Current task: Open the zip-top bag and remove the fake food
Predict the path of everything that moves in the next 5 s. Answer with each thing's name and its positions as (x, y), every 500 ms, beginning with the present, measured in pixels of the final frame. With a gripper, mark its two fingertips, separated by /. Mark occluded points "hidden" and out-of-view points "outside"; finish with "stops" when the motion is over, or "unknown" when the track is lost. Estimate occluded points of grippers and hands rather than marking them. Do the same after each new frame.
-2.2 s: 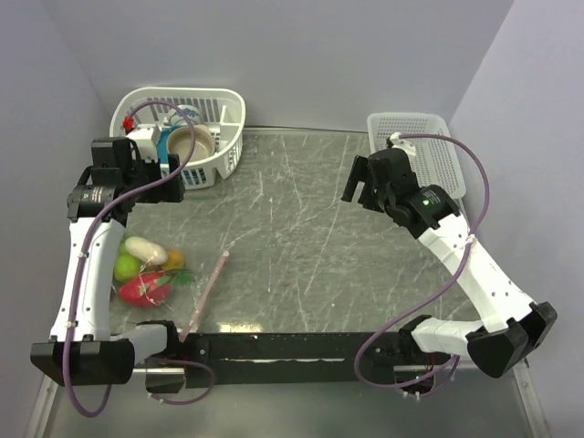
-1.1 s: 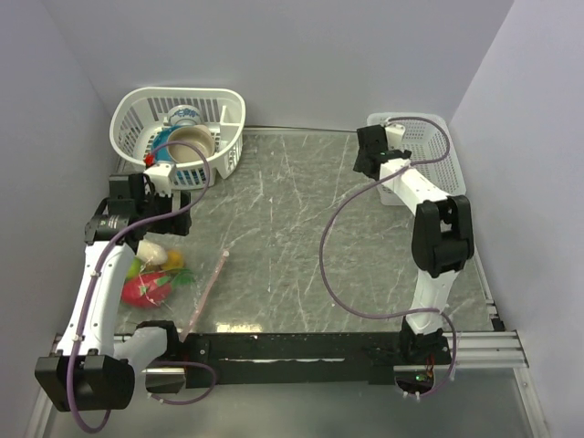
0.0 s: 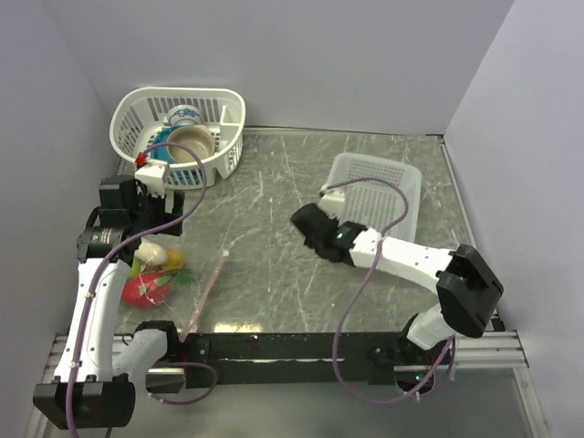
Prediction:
shallow white perforated basket: (372, 202) (310, 220) (294, 224) (307, 237) (344, 269) (343, 260) (324, 244) (309, 242) (316, 238) stops
robot's left gripper: (148, 211)/(182, 218) (146, 208)/(181, 214) (144, 208)/(179, 214) (136, 215)/(172, 222) (132, 214)/(166, 218) (133, 214)/(167, 219) (132, 212)/(166, 217) (130, 212)/(164, 217) (156, 220)/(187, 231) (196, 247)/(221, 268) (210, 259)/(229, 285)
robot's right gripper: (312, 235)/(317, 236) (277, 276)/(302, 271) (253, 240)/(282, 236) (251, 264)/(275, 259) (289, 280)/(310, 273) (287, 260)/(292, 258) (282, 268)/(284, 265) (295, 289)/(295, 285) (303, 291)/(310, 260) (293, 266)/(316, 237) (318, 234)/(350, 217)

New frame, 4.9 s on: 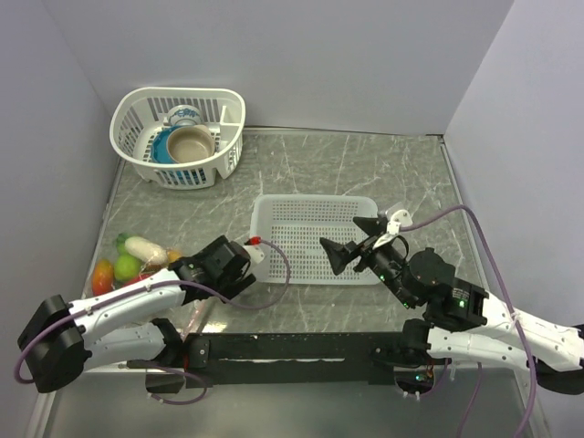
clear zip-top bag with pink zipper: (159, 281) (157, 281) (176, 247) (204, 241) (192, 275) (201, 282) (205, 284) (206, 284) stops
red toy dragon fruit: (151, 288) (149, 287) (180, 260) (191, 260) (170, 292) (182, 302) (186, 302) (188, 302) (190, 302) (191, 302) (198, 300)
white toy radish: (146, 250) (146, 250) hidden hidden (198, 261) (207, 267) (212, 268) (214, 268) (216, 268) (218, 269) (223, 271)
toy orange: (172, 260) (172, 260) hidden (216, 233) (206, 273) (215, 280) (220, 283) (221, 284) (223, 284) (224, 284) (230, 286)
round green toy fruit: (127, 267) (127, 267) hidden hidden hidden hidden (222, 302) (224, 302) (225, 304) (227, 305) (231, 309)
green toy pepper: (126, 245) (126, 245) hidden (233, 224) (234, 276) (243, 282) (249, 287) (250, 288) (253, 289) (254, 290) (262, 297)
red-orange toy mango: (102, 277) (102, 277) hidden hidden (217, 285) (229, 289) (233, 292) (235, 293) (236, 293) (237, 294) (243, 299)
robot's left gripper: (209, 259)/(228, 284) (204, 267)/(210, 275) (203, 224)/(203, 224) (190, 229)/(190, 229) (175, 249)/(175, 249) (189, 258)/(189, 258) (193, 260)/(193, 260) (194, 261)/(194, 261) (196, 259)/(196, 259) (196, 258)/(196, 258) (198, 216)/(209, 255)
robot's right gripper: (318, 238)/(349, 218) (325, 221)/(358, 209) (313, 227)/(344, 211) (267, 231)/(290, 202) (238, 246)/(245, 208) (231, 255)/(227, 219) (218, 250)/(214, 225) (229, 270)/(218, 237) (225, 264)/(215, 235) (215, 258)/(212, 248) (212, 251)/(212, 251)

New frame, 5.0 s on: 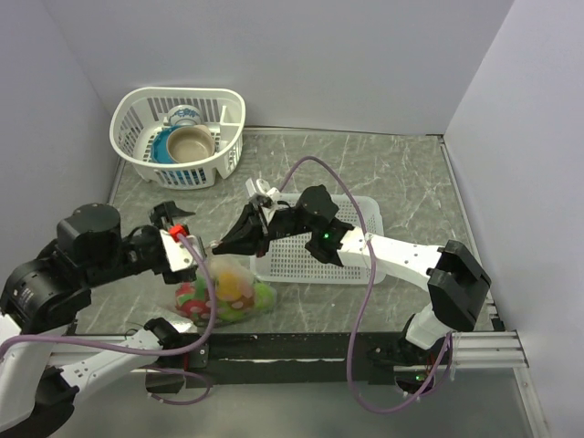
shallow white perforated basket: (316, 238) (316, 238) (317, 237) (317, 237) (319, 236) (321, 234) (324, 233) (325, 231) stops
clear zip-top bag with pink zipper: (210, 286) (204, 287) (204, 287) (205, 287) (209, 285) (213, 283) (225, 279) (230, 267) (220, 253) (202, 228) (208, 201)
red toy dragon fruit: (198, 300) (199, 300) (201, 299) (201, 299) (204, 298) (207, 295) (213, 291) (215, 281) (206, 271) (198, 246) (209, 212)
white toy radish: (223, 271) (224, 271) (226, 271) (227, 270) (228, 268) (231, 267) (240, 264) (244, 255) (235, 241) (219, 218) (227, 197)
toy orange: (230, 286) (231, 287) (233, 285) (233, 284) (235, 283) (237, 282) (245, 280) (253, 269) (247, 251) (232, 226) (212, 202)
round green toy fruit: (231, 309) (233, 311) (234, 310) (235, 310) (238, 309) (241, 307) (246, 305) (247, 296) (239, 282) (230, 256) hidden
green toy pepper: (262, 297) (263, 298) (264, 297) (265, 297) (267, 295) (271, 294) (277, 293) (279, 286) (268, 270) (253, 236) (244, 225)
red-orange toy mango: (243, 298) (244, 300) (245, 298) (245, 298) (248, 297) (252, 295) (258, 294) (262, 284) (255, 267) (241, 240) (224, 219)
robot's left gripper: (198, 216)/(209, 255) (226, 233)/(227, 249) (210, 239)/(214, 272) (218, 222)/(227, 264) (226, 238)/(228, 251) (225, 245)/(225, 245) (216, 243)/(216, 243) (194, 236)/(194, 236) (145, 239)/(145, 239) (91, 243)/(108, 252) (76, 231)/(117, 250)
robot's right gripper: (212, 251)/(212, 251) (211, 252)/(211, 252) (216, 248)/(216, 248) (216, 248)/(216, 248) (217, 249)/(217, 249) (218, 247)/(218, 247) (227, 242)/(227, 242) (250, 223)/(250, 223) (244, 205)/(244, 205) (217, 179)/(217, 179) (192, 157)/(192, 157)

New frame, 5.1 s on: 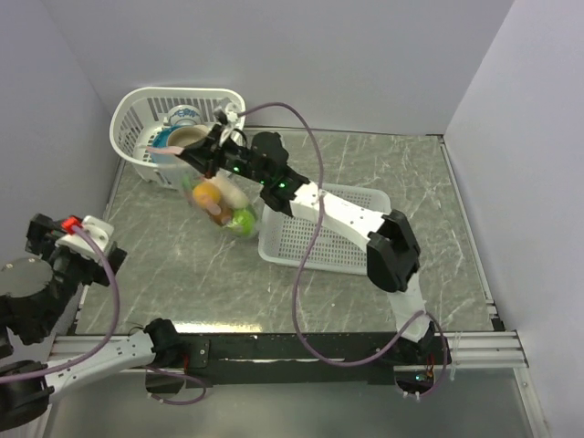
clear zip-top bag with pink zipper: (210, 193) (174, 257) (205, 271) (210, 266) (212, 266) (212, 265) (214, 266) (222, 272) (233, 278) (235, 277) (219, 270)
red toy dragon fruit: (212, 203) (162, 257) (194, 283) (208, 281) (208, 280) (207, 281) (208, 282) (214, 282) (221, 284) (223, 287) (209, 284)
white toy radish: (229, 191) (186, 231) (207, 256) (210, 249) (209, 248) (209, 249) (212, 250) (227, 255) (244, 262) (246, 265) (230, 260)
toy orange: (206, 195) (195, 247) (228, 267) (233, 247) (234, 246) (235, 249) (237, 251) (249, 261) (262, 272) (263, 273) (246, 265)
round green toy fruit: hidden hidden (222, 255) hidden (199, 250) (200, 251) (202, 252) (211, 252) (223, 253) (226, 254) (209, 249)
green toy pepper: (242, 222) (200, 224) (216, 232) (206, 224) (209, 224) (210, 224) (214, 224) (221, 228) (231, 233) (233, 235) (214, 229)
red-orange toy mango: (219, 213) (171, 233) (181, 252) (179, 255) (181, 258) (182, 256) (184, 255) (190, 256) (197, 258) (197, 262) (179, 261)
robot's left gripper: (72, 220)/(117, 241) (55, 203)/(107, 223) (136, 198)/(170, 232) (199, 177)/(213, 203) (132, 41)/(189, 58) (125, 187)/(158, 185) (163, 228)/(180, 233) (182, 229)/(198, 239) (193, 235)/(208, 244) (199, 244)/(213, 255) (202, 251)/(202, 251)
robot's right gripper: (174, 153)/(174, 153) (190, 248)/(190, 248) (244, 267)/(244, 267) (251, 242)/(251, 242) (242, 241)/(242, 241) (249, 251)/(249, 251) (247, 250)/(248, 250) (242, 255)/(249, 244) (238, 268)/(253, 245) (240, 266)/(255, 243) (245, 269)/(260, 246)

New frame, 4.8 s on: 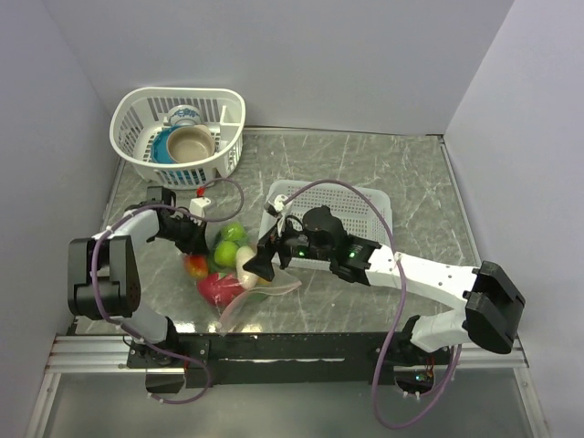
clear zip-top bag with pink zipper: (235, 276) (194, 262) (183, 261) (180, 262) (180, 262) (180, 261) (180, 260) (179, 249) (180, 241) (182, 243) (186, 244)
red toy dragon fruit: (223, 289) (187, 275) (182, 273) (182, 273) (183, 273) (184, 273) (185, 274) (191, 267) (185, 261) (179, 258) (184, 257)
white toy radish: (246, 266) (206, 249) (198, 246) (197, 245) (197, 245) (197, 245) (197, 244) (204, 239) (199, 230) (187, 225) (192, 225)
toy orange: (263, 275) (220, 251) (213, 246) (212, 245) (212, 245) (212, 245) (212, 244) (217, 241) (211, 236) (203, 232) (208, 234)
round green toy fruit: (226, 254) (182, 241) (174, 243) (173, 245) (173, 245) (173, 246) (173, 247) (177, 238) (177, 233) (173, 230) (179, 234)
green toy pepper: (234, 235) (183, 219) (172, 222) (171, 224) (170, 225) (169, 225) (168, 226) (174, 212) (176, 204) (167, 210) hidden
red-orange toy mango: (196, 264) (152, 257) (145, 259) (145, 260) (145, 260) (145, 261) (144, 262) (145, 243) (152, 230) (158, 232) (165, 236)
robot's left gripper: (208, 252)/(208, 252) (155, 237)/(155, 237) (147, 240)/(147, 240) (148, 240)/(148, 240) (148, 240)/(148, 240) (149, 244)/(149, 244) (148, 245)/(148, 245) (141, 217)/(141, 217) (145, 201)/(145, 201) (142, 235)/(142, 235) (144, 237)/(144, 237)
robot's right gripper: (243, 267)/(258, 243) (243, 273)/(258, 248) (221, 283)/(236, 264) (223, 281)/(235, 267) (219, 271)/(231, 260) (213, 265)/(223, 255) (219, 271)/(227, 264) (227, 284)/(237, 275) (221, 289)/(242, 270) (220, 287)/(242, 268) (215, 284)/(235, 264)

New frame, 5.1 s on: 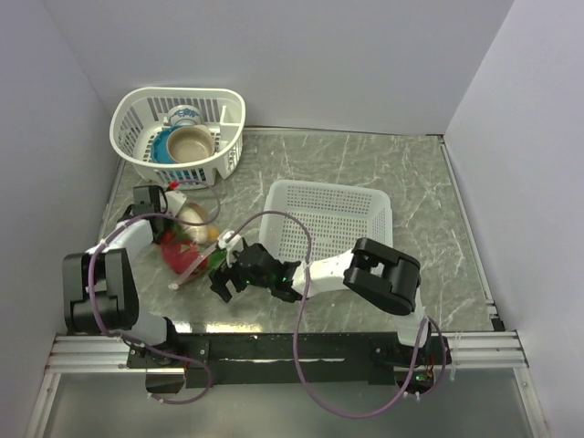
shallow white perforated basket: (326, 226) (326, 226) (326, 226) (326, 226) (326, 226) (331, 225) (339, 223) stops
clear zip-top bag with pink zipper: (187, 245) (194, 240) (193, 240) (193, 240) (191, 242) (190, 251) (194, 252) stops
red toy dragon fruit: (185, 257) (193, 255) (190, 256) (188, 259) (194, 262) (227, 265) (257, 235) (306, 206) (323, 225) (333, 222) (333, 222)
white toy radish: (193, 224) (203, 221) (205, 222) (208, 221) (203, 225) (195, 237) (197, 238) stops
toy orange: (209, 235) (218, 234) hidden hidden hidden (214, 251) (207, 267) (200, 270) stops
round green toy fruit: (181, 235) (192, 235) (192, 235) hidden hidden hidden hidden (193, 246) stops
red-orange toy mango: (167, 236) (174, 239) (174, 239) hidden hidden (173, 253) stops
robot's left gripper: (150, 235)/(150, 235) (158, 235)/(158, 235) (162, 235)/(162, 235) (170, 234)/(170, 234) (164, 240)/(164, 240) (152, 248)/(152, 248) (153, 248)/(153, 248) (157, 253)/(157, 253) stops
robot's right gripper: (211, 288)/(229, 265) (205, 282)/(220, 254) (196, 274)/(210, 246) (190, 275)/(205, 248) (199, 276)/(211, 255) (228, 284)/(242, 262) (235, 251)/(255, 230) (299, 208)/(328, 202) (279, 214)/(310, 203) (232, 283)/(250, 263) (204, 275)/(224, 254)

